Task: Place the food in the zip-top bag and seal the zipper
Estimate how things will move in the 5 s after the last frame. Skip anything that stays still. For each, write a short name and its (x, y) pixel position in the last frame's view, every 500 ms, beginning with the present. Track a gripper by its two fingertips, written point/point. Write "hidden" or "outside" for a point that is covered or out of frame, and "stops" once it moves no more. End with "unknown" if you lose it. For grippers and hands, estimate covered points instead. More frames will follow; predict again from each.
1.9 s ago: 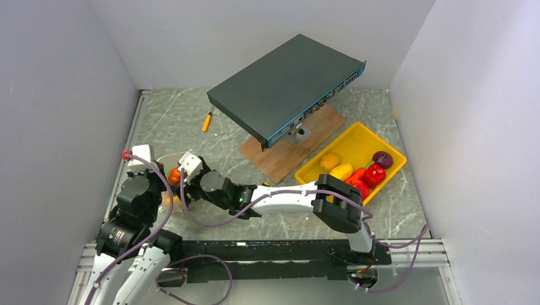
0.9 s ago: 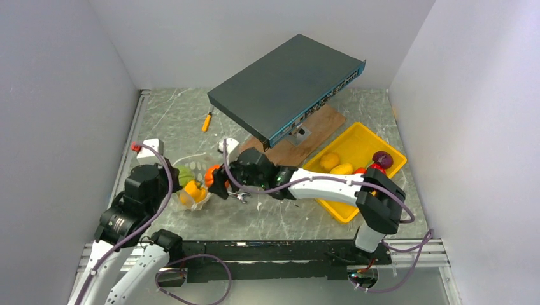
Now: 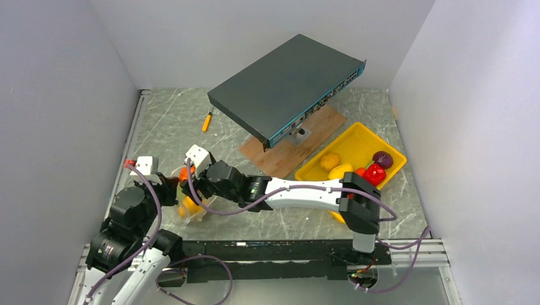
orange toy pumpkin: (189, 176) (194, 189) (195, 186) (194, 189) (190, 194) stops
yellow bell pepper: (191, 206) (192, 209) (191, 207) (188, 211) (187, 217) stops
red tomato: hidden hidden hidden hidden hidden (355, 192) (352, 190) (349, 188) (334, 179) (282, 183) (221, 191)
toy carrot: (358, 174) (358, 174) (358, 174) (358, 174) (358, 174) (350, 181) (348, 180) (348, 180) hidden hidden (354, 176)
yellow oblong fruit: (341, 173) (341, 173) (341, 173) (341, 173) hidden (341, 173) (344, 168) (348, 164) stops
robot's left gripper: (177, 178)/(177, 178) (173, 178)/(173, 178) (171, 179)/(171, 179) (167, 180)/(167, 180) stops
robot's right gripper: (184, 189)/(198, 171) (178, 186)/(197, 165) (191, 190)/(209, 168) (253, 201)/(269, 176) (306, 177)/(331, 180) (353, 170)/(372, 188) (350, 182)/(364, 195) (347, 180)/(361, 193) (335, 172)/(350, 182) (280, 188)/(294, 183) (208, 217)/(221, 200)

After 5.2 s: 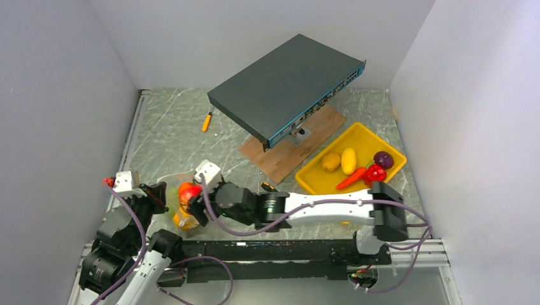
red tomato: (191, 195) (177, 191) (173, 185) (172, 186) (170, 188) (170, 189) stops
robot's right gripper: (189, 208)/(203, 191) (171, 205)/(184, 188) (168, 196)/(181, 180) (166, 201)/(182, 180) (176, 202)/(193, 181) (190, 200)/(208, 179) (271, 177)/(296, 169) (354, 162)/(373, 179) (369, 162)/(387, 180) (366, 164)/(381, 177) (366, 158)/(378, 168)

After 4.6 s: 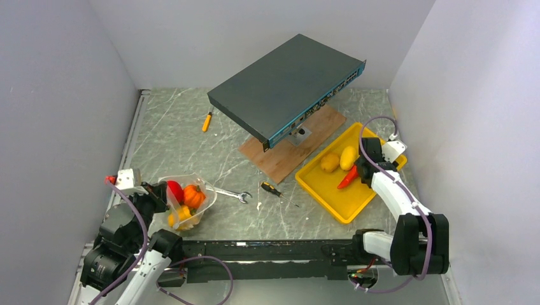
clear zip-top bag: (186, 201) (186, 201) (186, 201) (187, 199) (197, 189) (205, 201) (202, 201) (197, 201) (191, 203) stops
orange toy pumpkin: (193, 196) (193, 196) (193, 196) (195, 194) (205, 186) (215, 203) (211, 203) (207, 203) (203, 202) (200, 194) hidden
yellow bell pepper: (181, 217) (181, 217) (181, 217) (182, 215) (193, 208) (200, 217) (197, 214) (192, 212) (185, 215) (189, 216) (187, 221)
red tomato: (173, 192) (173, 192) (174, 192) (176, 191) (186, 183) (196, 194) (195, 192) (193, 192) (188, 195) (184, 195) (179, 200)
red bell pepper: hidden hidden (316, 171) (245, 207) (211, 191) (212, 182) (210, 185) (206, 189) (200, 193) (202, 198) (200, 202)
robot's left gripper: (164, 182)/(164, 182) (164, 182)/(164, 182) (164, 181)/(164, 181) (164, 181)/(164, 181) (179, 167)/(179, 167) (189, 179)/(189, 179) (188, 179)/(188, 179) (187, 182)/(187, 182) (182, 182)/(182, 182) (174, 183)/(174, 183) (169, 183)/(169, 183)
robot's right gripper: (367, 165)/(378, 175) (364, 155)/(376, 166) (312, 170)/(327, 170) (236, 216)/(248, 203) (209, 196)/(222, 182) (208, 193)/(219, 179) (204, 200)/(215, 186) (200, 193)/(213, 182) (194, 200)/(206, 189) (195, 200)/(212, 185) (197, 196)/(216, 181)

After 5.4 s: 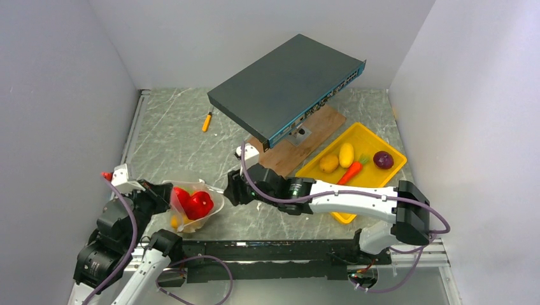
clear zip-top bag: (193, 205) (193, 205) (195, 201) (195, 199) (190, 198) (186, 198) (188, 194) (191, 192) (193, 196) (192, 202) (188, 204)
orange toy pumpkin: hidden hidden hidden (191, 187) (178, 186) (171, 184) (176, 178) (182, 175) (183, 178) (179, 184) (180, 188)
yellow bell pepper: (183, 221) (185, 221) (188, 222) hidden (207, 207) (203, 218) hidden hidden hidden hidden hidden
red tomato: (180, 200) (181, 200) (183, 200) (185, 208) (182, 210) (180, 208) (185, 200) (190, 196) (192, 199) (192, 210) (194, 222)
robot's left gripper: (170, 183)/(170, 183) (171, 183)/(171, 183) (174, 185)/(174, 185) (185, 189)/(185, 189) (174, 187)/(174, 187) (177, 203)/(177, 203) (184, 202)/(184, 202) (185, 197)/(185, 197) (177, 187)/(177, 187) (177, 196)/(177, 196) (175, 199)/(175, 199)
robot's right gripper: (225, 193)/(234, 187) (217, 198)/(224, 194) (218, 196)/(218, 196) (188, 180)/(188, 180) (190, 181)/(190, 181) (188, 179)/(188, 179) (188, 184)/(188, 184) (187, 182)/(187, 182) (186, 179)/(186, 179) (187, 185)/(187, 184) (179, 192)/(192, 176)

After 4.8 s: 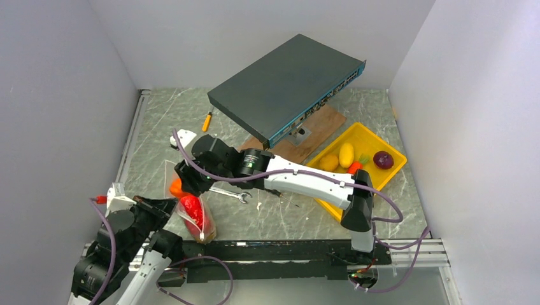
robot's right gripper: (183, 189)/(190, 181) (203, 186)/(219, 167) (300, 166)/(323, 157) (333, 162)/(354, 167) (322, 155)/(336, 163) (322, 163)/(335, 173) (321, 163)/(336, 173) (327, 158)/(344, 170) (346, 173)/(361, 186) (350, 176)/(355, 182) (356, 173)/(358, 177)

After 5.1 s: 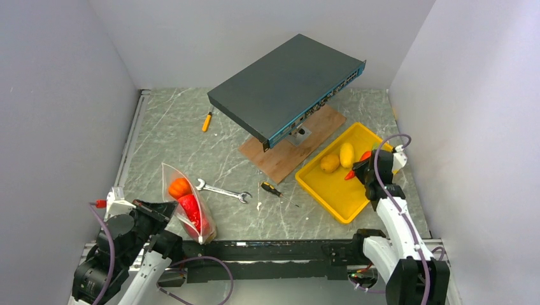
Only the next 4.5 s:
toy carrot: (361, 163) (342, 136) (318, 119) (229, 164) (189, 176) (185, 184) (186, 192) (190, 198) (195, 200) (197, 199)
robot's right gripper: (357, 165)/(360, 169) (337, 143)/(340, 145) (322, 127)/(325, 127) (216, 186)/(219, 183) (189, 188)/(194, 185) (188, 198)/(193, 196) (188, 206)/(194, 203) (190, 215)/(198, 211) (177, 220)/(197, 206) (194, 258)/(209, 233)

